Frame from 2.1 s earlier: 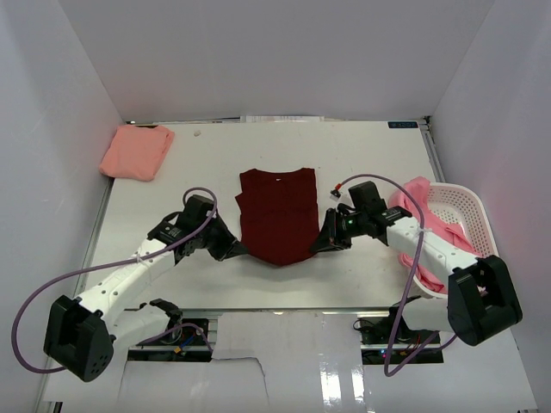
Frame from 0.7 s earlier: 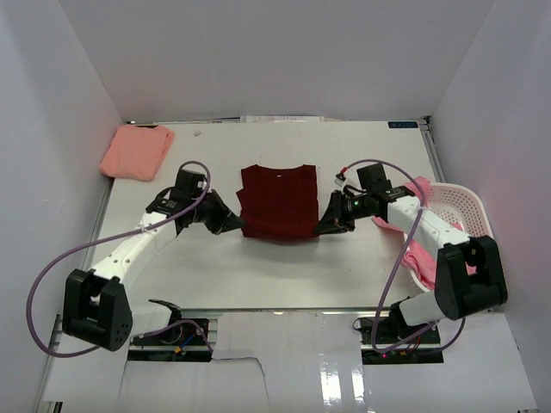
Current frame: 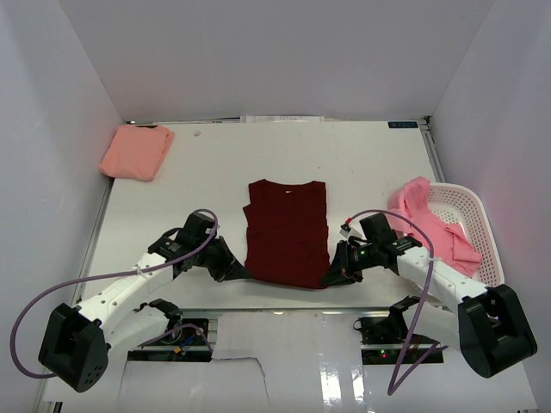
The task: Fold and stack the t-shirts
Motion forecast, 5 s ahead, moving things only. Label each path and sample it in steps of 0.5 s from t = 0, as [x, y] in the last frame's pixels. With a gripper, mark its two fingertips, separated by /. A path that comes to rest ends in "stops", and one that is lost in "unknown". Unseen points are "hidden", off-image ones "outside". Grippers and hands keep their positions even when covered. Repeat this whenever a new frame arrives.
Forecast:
robot's left gripper: [250, 275]/[250, 275] [249, 280]/[249, 280] [238, 305]/[253, 287] [237, 305]/[251, 287] [241, 298]/[250, 280] [242, 296]/[252, 278] [244, 297]/[252, 281] [244, 300]/[250, 288] [245, 300]/[250, 290] [242, 294]/[247, 285] [244, 287]/[245, 287]
robot's right gripper: [321, 283]/[321, 283] [319, 282]/[322, 284] [318, 289]/[331, 297] [319, 299]/[331, 309] [320, 282]/[327, 289] [318, 278]/[326, 286] [320, 286]/[325, 291] [320, 293]/[320, 293] stops

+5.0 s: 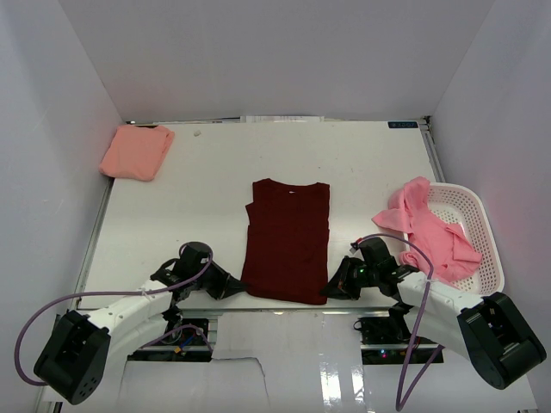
dark red t-shirt: [288, 244] [287, 242] [284, 239] [281, 238] [282, 238] [283, 231] [283, 220] [283, 208] [284, 209] [285, 221] [286, 223]
robot's left gripper: [244, 287]/[245, 287] [242, 287]/[242, 286] [243, 286]/[243, 285] [247, 284]/[248, 283] [246, 286]/[247, 286] [250, 272]/[250, 272] [244, 243]/[244, 242] [249, 221]/[249, 221] [247, 218]/[248, 218] [244, 241]/[244, 241] [248, 249]/[248, 248]
robot's right gripper: [320, 293]/[320, 293] [318, 289]/[318, 289] [320, 285]/[320, 285] [316, 276]/[316, 276] [319, 284]/[319, 284] [318, 274]/[318, 274] [317, 246]/[317, 246] [314, 222]/[314, 222] [316, 225]/[316, 225] [322, 251]/[322, 251] [321, 250]/[321, 250]

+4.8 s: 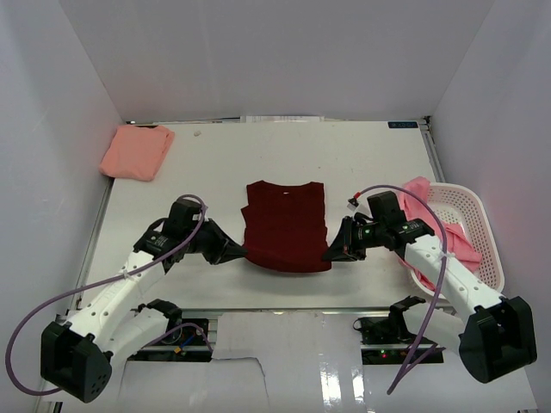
dark red t-shirt: [286, 227] [285, 219] [285, 215] [285, 210] [287, 203] [290, 195] [292, 191] [299, 191] [306, 190] [310, 188] [305, 188]
robot's left gripper: [246, 252]/[246, 252] [249, 237]/[249, 236] [243, 219]/[243, 219] [245, 199]/[245, 198] [245, 183]/[246, 183] [252, 169]/[252, 169] [255, 158]/[255, 157] [270, 163]/[271, 163] [277, 155]/[277, 155] [288, 171]/[288, 170] [282, 182]/[282, 182]
robot's right gripper: [323, 258]/[323, 258] [318, 238]/[318, 238] [320, 222]/[320, 222] [318, 198]/[318, 198] [317, 182]/[317, 182] [321, 178]/[321, 178] [322, 179]/[322, 179] [329, 182]/[329, 182] [338, 176]/[338, 176] [339, 179]/[339, 179] [320, 179]/[320, 179]

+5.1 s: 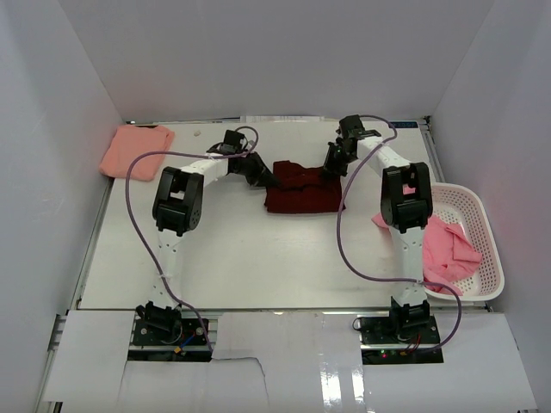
dark red t-shirt: [304, 188] [284, 220] [271, 237] [273, 225] [276, 226] [281, 232] [283, 241] [284, 242] [285, 233] [285, 226] [286, 223]
robot's left gripper: [280, 184]/[280, 183] [238, 204]/[238, 204] [236, 222]/[237, 221] [238, 197]/[238, 196] [238, 202]/[238, 202] [242, 240]/[242, 239] [239, 275]/[240, 275] [240, 266]/[240, 265] [244, 241]/[244, 241] [248, 223]/[249, 223] [249, 210]/[250, 210]
robot's right gripper: [319, 179]/[319, 179] [293, 203]/[293, 203] [297, 221]/[297, 221] [302, 210]/[302, 210] [306, 225]/[306, 225] [313, 262]/[313, 262] [324, 289]/[324, 289] [322, 280]/[322, 280] [323, 250]/[323, 250] [325, 234]/[325, 234] [323, 214]/[323, 214]

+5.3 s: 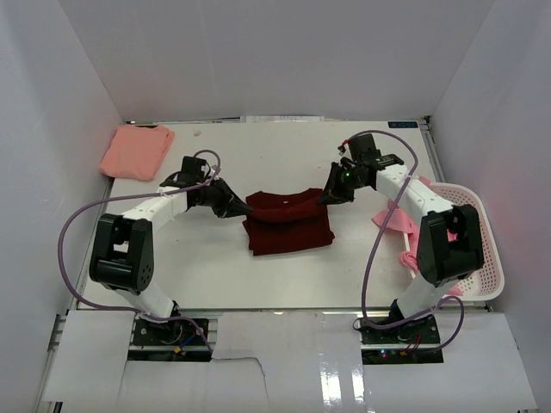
dark red t-shirt: [288, 222] [288, 215] [288, 210] stops
robot's left gripper: [252, 211]/[252, 211] [256, 194]/[256, 194] [250, 196]/[263, 177] [250, 178]/[262, 161] [231, 183]/[250, 176] [237, 175]/[253, 182] [239, 172]/[251, 184] [243, 181]/[250, 191] [248, 182]/[253, 189] [251, 182]/[254, 187] [251, 186]/[255, 191]
robot's right gripper: [319, 203]/[319, 203] [318, 197]/[318, 197] [317, 185]/[323, 187] [313, 181]/[320, 184] [312, 185]/[325, 183] [312, 190]/[322, 185] [314, 186]/[316, 185] [314, 181]/[314, 181] stops

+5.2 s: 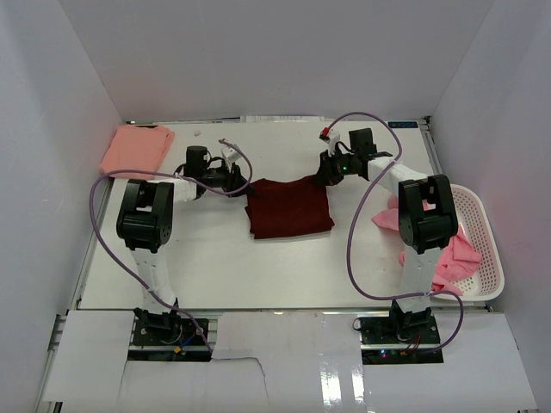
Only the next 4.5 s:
dark red t-shirt: [289, 208] [289, 207] [289, 204] [291, 200] [292, 195] stops
robot's left gripper: [253, 187]/[255, 189] [256, 189]/[256, 189] [258, 179]/[258, 179] [259, 174]/[259, 174] [258, 165]/[258, 165] [259, 164]/[260, 164] [254, 153]/[260, 159] [262, 155]/[262, 155] [281, 178]/[281, 178] [283, 200]/[283, 200]
robot's right gripper: [313, 181]/[313, 181] [313, 181]/[313, 181] [314, 178]/[314, 178] [320, 172]/[320, 172] [328, 174]/[328, 174] [329, 173]/[330, 173] [331, 169]/[339, 167] [315, 162]/[315, 162] [291, 195]/[291, 195] [290, 205]/[290, 205]

